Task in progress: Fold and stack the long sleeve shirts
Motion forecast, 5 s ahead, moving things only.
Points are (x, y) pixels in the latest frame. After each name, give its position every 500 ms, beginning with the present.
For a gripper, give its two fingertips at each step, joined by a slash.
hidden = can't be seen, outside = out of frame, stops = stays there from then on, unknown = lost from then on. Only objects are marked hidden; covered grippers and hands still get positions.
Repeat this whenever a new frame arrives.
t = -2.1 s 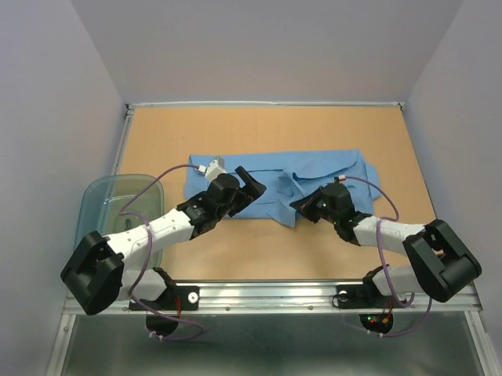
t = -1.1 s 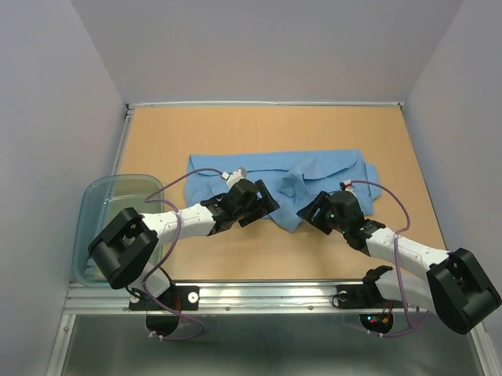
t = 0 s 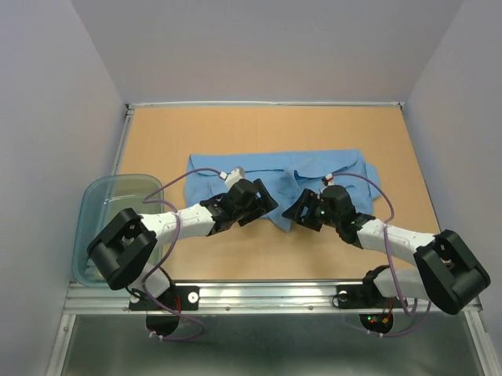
robot's left gripper: (257, 214)/(276, 204) (252, 212)/(271, 200) (250, 208)/(267, 194) (253, 209)/(265, 193) (255, 206)/(267, 192) (261, 198)/(271, 186) (266, 198)/(269, 195) (253, 178)/(253, 178) (245, 172)/(245, 172) (248, 193)/(248, 193) (267, 222)/(267, 222)
robot's right gripper: (282, 214)/(294, 221) (274, 217)/(279, 220) (270, 201)/(270, 201) (270, 195)/(270, 195) (271, 197)/(271, 197) (272, 199)/(272, 199) (272, 199)/(272, 199) (280, 196)/(294, 205) (327, 160)/(345, 172) (328, 156)/(342, 165) (338, 165)/(351, 173)

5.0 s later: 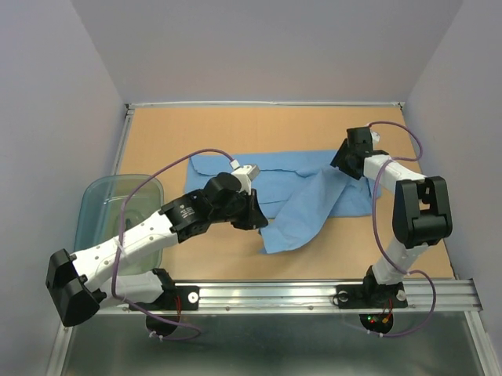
robot's left gripper: (267, 222)/(267, 222) (304, 247)/(304, 247) (324, 246)/(324, 246) (287, 185)/(287, 185) (250, 170)/(254, 167) (232, 158)/(253, 150) (193, 152)/(217, 144) (191, 157)/(214, 150) (189, 156)/(214, 152) (208, 163)/(232, 173) (228, 174)/(243, 197)
robot's right gripper: (338, 165)/(351, 173) (346, 165)/(361, 172) (345, 158)/(362, 166) (350, 150)/(367, 160) (335, 164)/(352, 170) (287, 193)/(304, 184) (269, 215)/(276, 201) (275, 218)/(280, 203) (275, 204)/(275, 204) (274, 194)/(274, 194) (276, 189)/(276, 189)

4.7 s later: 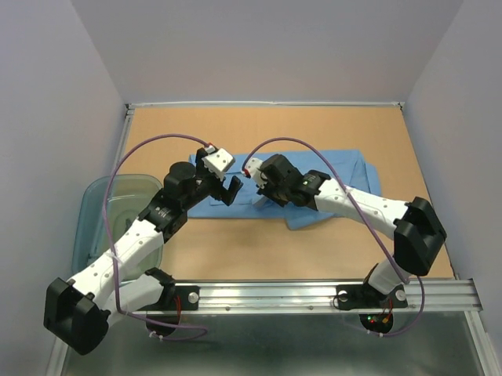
robot's left gripper: (221, 164)/(241, 182) (235, 178)/(248, 202) (252, 187)/(262, 210) (257, 193)/(262, 203) (260, 185)/(260, 185) (256, 178)/(256, 178) (242, 169)/(242, 169) (234, 162)/(234, 162) (226, 170)/(226, 170) (222, 171)/(222, 171) (216, 173)/(216, 173)
robot's right gripper: (276, 192)/(276, 192) (276, 188)/(276, 188) (275, 188)/(275, 188) (274, 188)/(274, 188) (275, 189)/(286, 176) (298, 164)/(319, 156) (321, 167)/(340, 171) (324, 166)/(341, 174) (323, 168)/(339, 176) (321, 163)/(335, 172) (329, 160)/(344, 168)

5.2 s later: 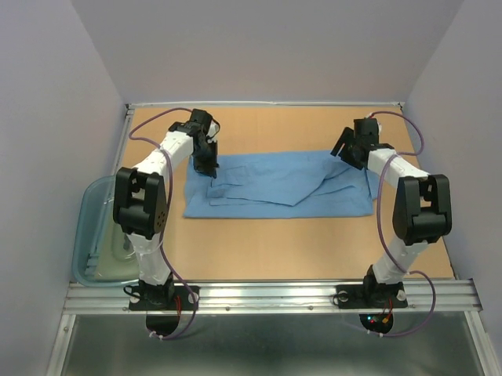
robot's left gripper: (215, 176)/(215, 176) (203, 162)/(224, 160) (271, 186)/(290, 196) (307, 194)/(312, 201) (306, 212)/(306, 212) (306, 217)/(306, 217) (302, 208)/(309, 216) (302, 207)/(303, 208) (297, 215)/(297, 215) (294, 219)/(294, 219) (265, 156)/(281, 164)
robot's right gripper: (335, 154)/(350, 162) (331, 147)/(346, 154) (341, 150)/(350, 158) (336, 152)/(340, 156) (341, 167)/(342, 169) (352, 160)/(353, 161) (351, 142)/(353, 144) (336, 159)/(338, 161) (335, 173)/(335, 173) (349, 161)/(349, 161) (338, 158)/(349, 166)

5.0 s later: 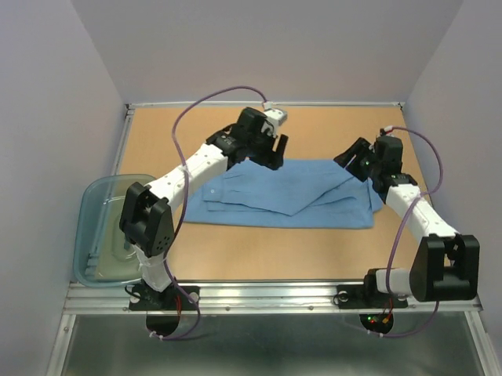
light blue long sleeve shirt: (281, 193) (278, 192) (274, 182) (274, 187) (275, 193) (276, 197) (277, 197) (278, 197) (279, 191) (281, 180) (282, 175)
robot's left gripper: (264, 155)/(281, 163) (220, 172)/(235, 172) (222, 199)/(236, 197) (239, 206)/(256, 207) (236, 205)/(253, 207) (235, 208)/(251, 210) (233, 206)/(249, 207) (228, 205)/(244, 206) (227, 217)/(241, 218) (236, 225)/(249, 225) (242, 204)/(263, 205)
robot's right gripper: (338, 158)/(349, 166) (333, 203)/(343, 211) (333, 156)/(343, 162) (312, 124)/(321, 130) (293, 140)/(297, 146) (298, 149)/(302, 155) (299, 177)/(303, 183) (313, 159)/(321, 163) (315, 169)/(326, 171) (303, 145)/(313, 145) (303, 136)/(319, 135)

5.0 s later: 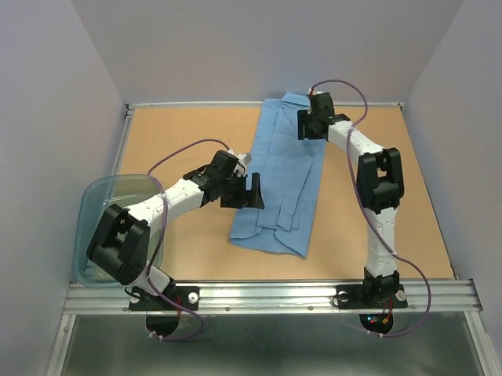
light blue long sleeve shirt: (282, 175) (283, 175) (287, 175) (289, 175) (289, 175) (289, 175) (288, 173) (288, 171) (288, 168) (288, 156) (289, 150)
robot's left gripper: (243, 206)/(264, 206) (242, 215)/(258, 214) (265, 228)/(280, 228) (254, 205)/(276, 202) (237, 236)/(253, 232) (241, 245)/(255, 242) (249, 244)/(252, 243) (248, 241)/(248, 241) (251, 216)/(251, 216) (256, 170)/(256, 170) (258, 149)/(258, 149)
robot's right gripper: (302, 136)/(317, 135) (319, 183)/(337, 188) (320, 205)/(337, 212) (314, 210)/(334, 221) (312, 234)/(326, 245) (311, 240)/(323, 251) (311, 244)/(319, 251) (318, 249)/(318, 249) (316, 219)/(316, 219) (320, 175)/(320, 175) (321, 160)/(321, 160)

